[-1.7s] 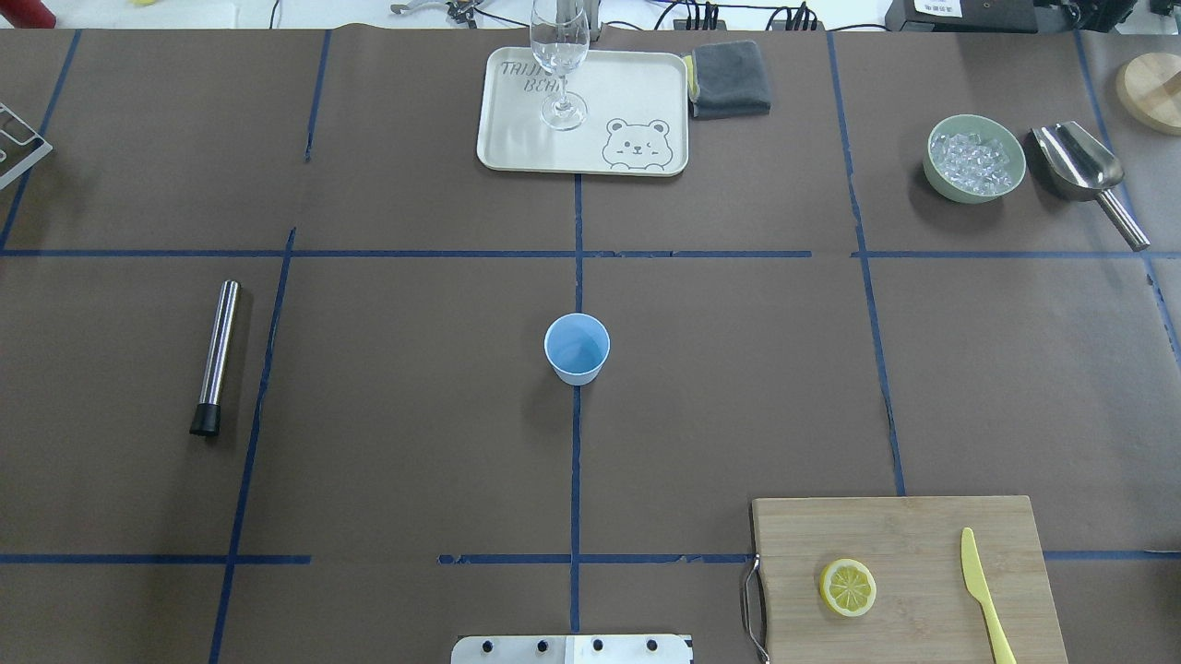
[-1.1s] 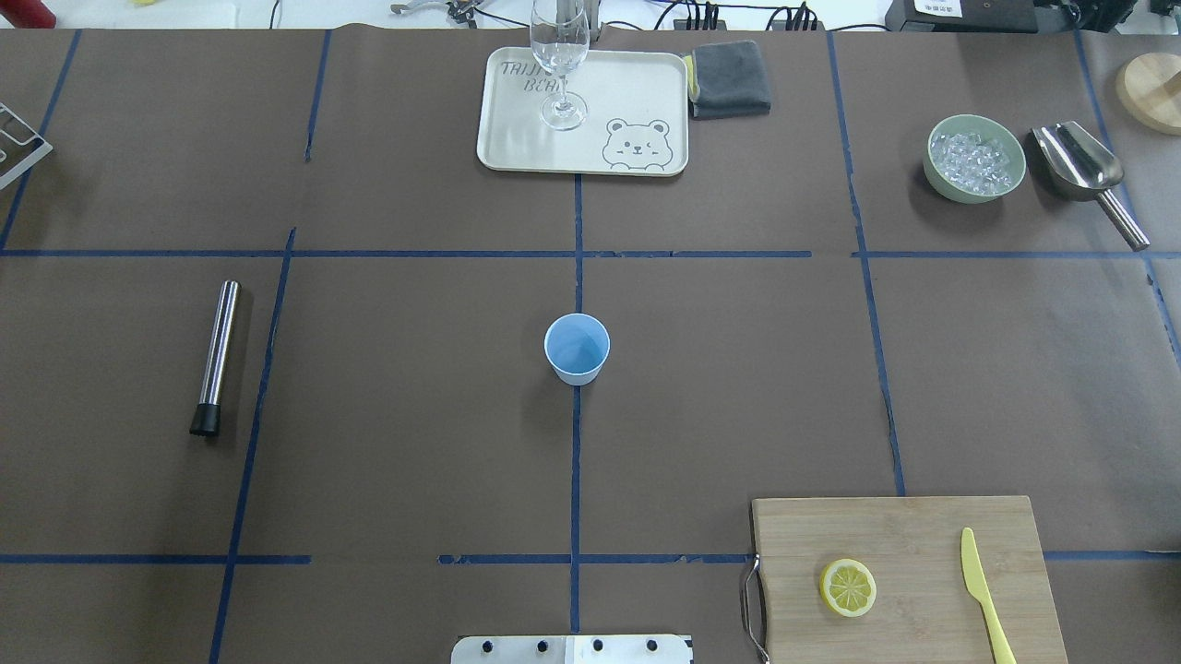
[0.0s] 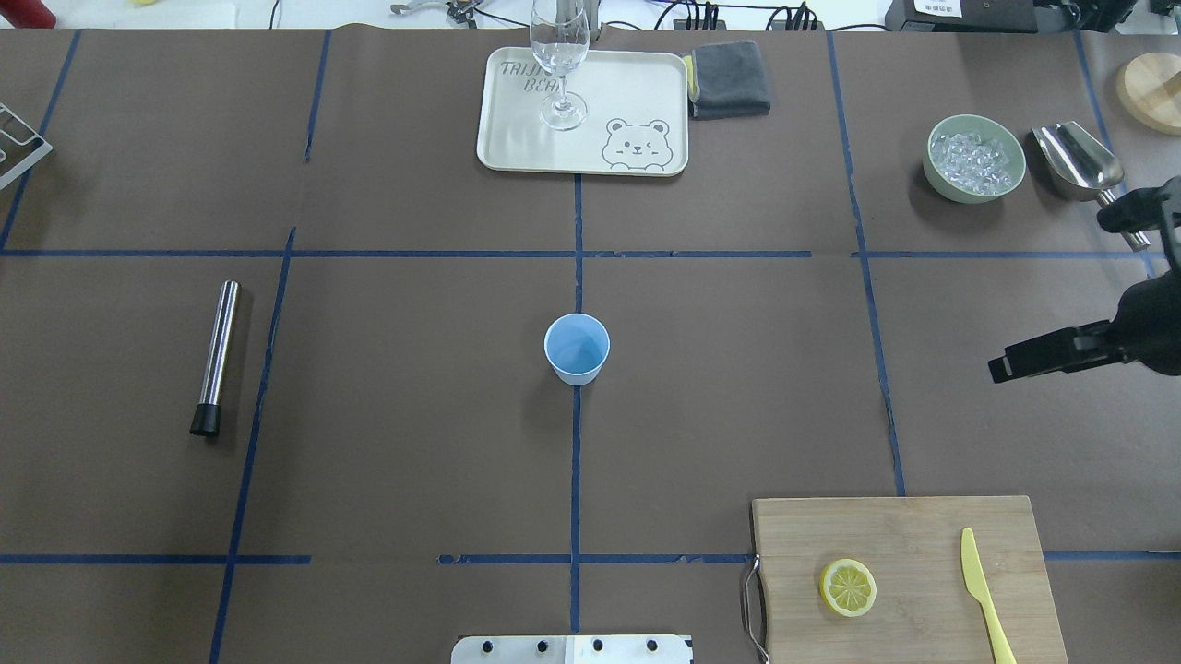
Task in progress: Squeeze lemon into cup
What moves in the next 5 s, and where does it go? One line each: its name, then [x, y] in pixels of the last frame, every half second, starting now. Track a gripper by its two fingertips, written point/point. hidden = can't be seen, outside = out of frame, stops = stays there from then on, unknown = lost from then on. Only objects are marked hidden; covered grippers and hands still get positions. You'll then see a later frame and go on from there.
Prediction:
lemon slice: [847, 587] [847, 587] [847, 587] [847, 587] [847, 587] [847, 587] [847, 587] [845, 585] [834, 579] [782, 559] [694, 486]
robot's right gripper: [986, 377]/[1058, 366] [860, 490]/[939, 483] [810, 551]/[887, 542] [800, 574]/[875, 567] [802, 584]/[877, 577] [807, 587]/[878, 580] [811, 589]/[878, 582] [817, 587]/[867, 582] [804, 585]/[856, 580] [761, 566]/[812, 564] [678, 482]/[716, 485]

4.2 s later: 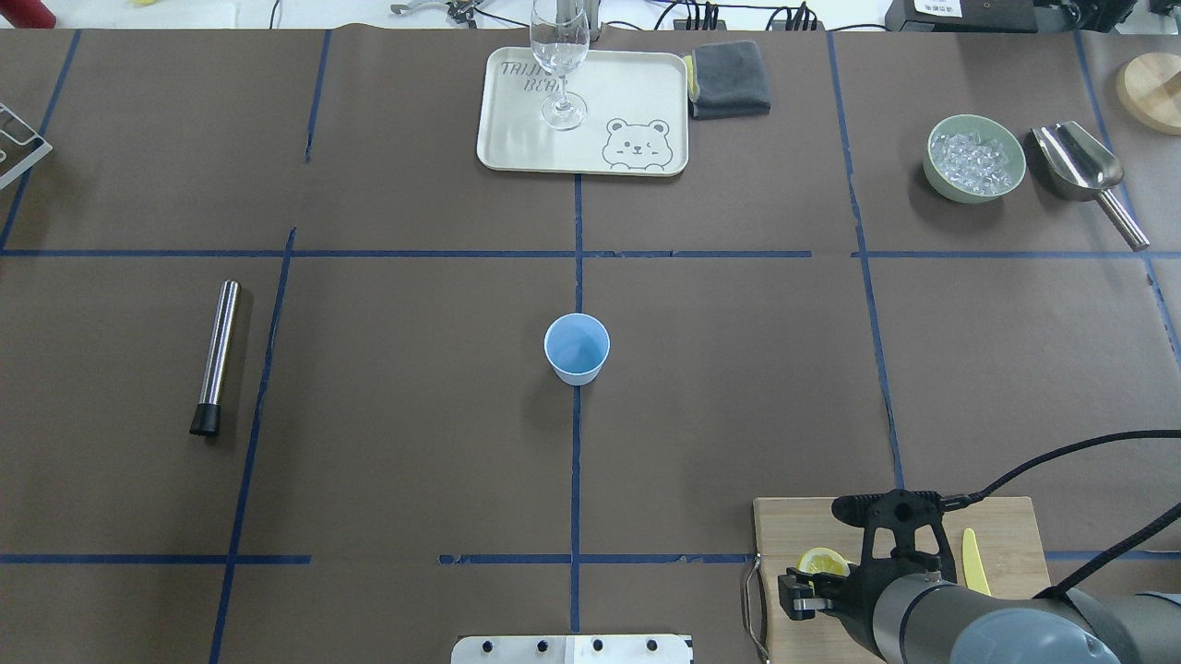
lemon slice: [825, 574] [739, 535] [650, 439] [603, 360] [588, 341] [584, 345] [581, 347] stops
robot's right gripper: [791, 579]/[844, 575] [721, 533]/[759, 533] [640, 430]/[677, 433] [583, 343]/[620, 347] [573, 327]/[608, 330] [566, 331]/[601, 334] [566, 334]/[597, 336] [546, 333]/[614, 336] [548, 326]/[625, 329] [646, 285]/[723, 276] [889, 227]/[962, 199]

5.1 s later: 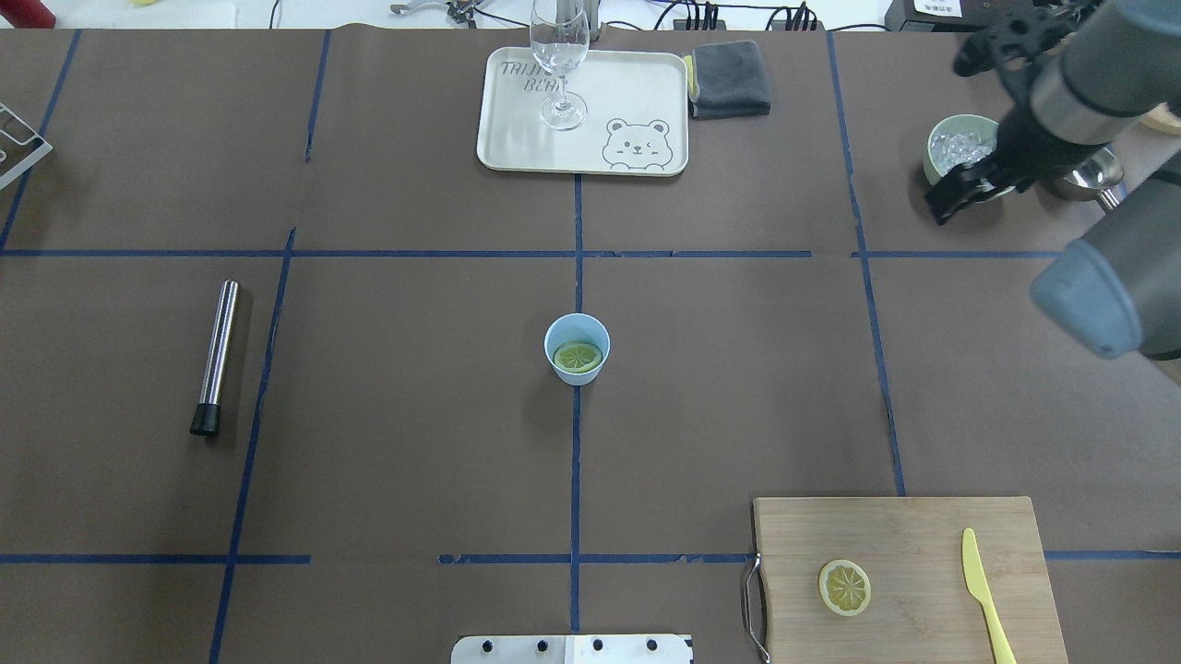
robot's left gripper: outside outside outside outside outside/[18, 258] [112, 272]/[174, 279] [183, 222]/[245, 233] [197, 185]/[261, 198] [224, 221]/[291, 224] [181, 270]/[239, 268] [205, 303]/[256, 299]
robot's right gripper: [947, 219]/[1020, 189] outside outside outside outside outside outside stops

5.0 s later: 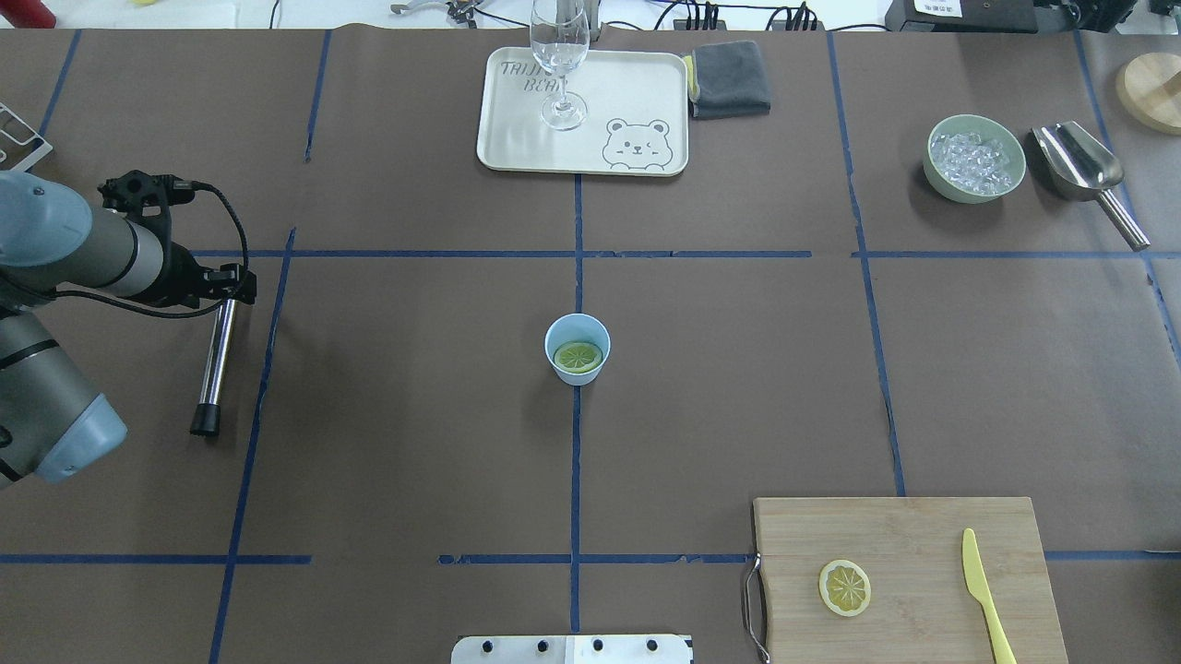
steel muddler with black tip: [216, 360] [216, 360] [216, 359] [221, 351] [238, 312] [308, 283] [396, 257] [483, 231] [544, 232] [573, 259] [577, 283]
robot's left gripper: [201, 300]/[252, 297] [214, 313]/[258, 310] [205, 319]/[245, 318] [221, 317]/[241, 317] [237, 284]/[257, 286] [324, 160]/[344, 168] [403, 113]/[421, 125] [489, 161]/[502, 179] [556, 183]/[571, 203] [575, 221]/[591, 238] [579, 243]/[595, 260]

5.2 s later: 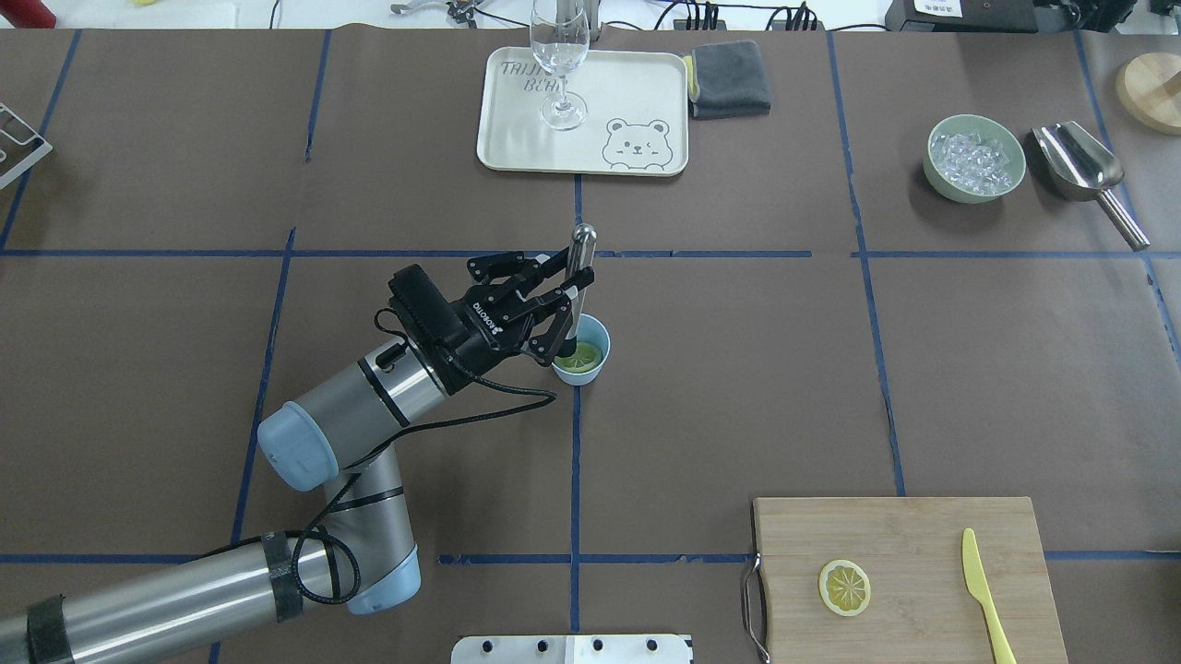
steel muddler with black tip: [576, 291] [582, 280] [589, 269] [586, 234] [521, 221] [395, 264] [270, 306] [193, 329] [159, 328] [167, 340] [170, 345]
robot's left gripper: [578, 254]/[593, 271] [581, 268]/[596, 285] [592, 231]/[608, 249] [599, 190]/[617, 208] [537, 179]/[554, 196] [395, 223]/[414, 233] [277, 261]/[298, 267] [197, 284]/[219, 289] [169, 282]/[191, 288] [178, 297]/[200, 301] [179, 303]/[200, 307]

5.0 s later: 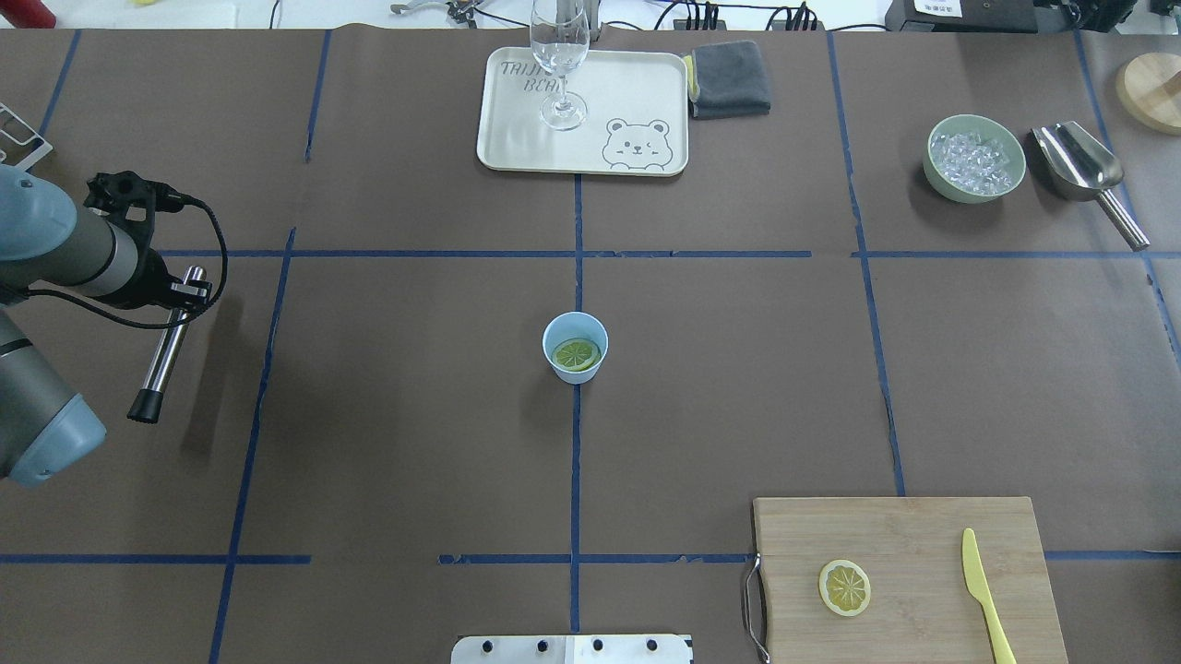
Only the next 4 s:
robot's left gripper: [178, 303]/[199, 306] [179, 307]/[200, 310] [186, 304]/[207, 307] [154, 276]/[220, 293] [2, 184]/[72, 218] outside outside outside outside

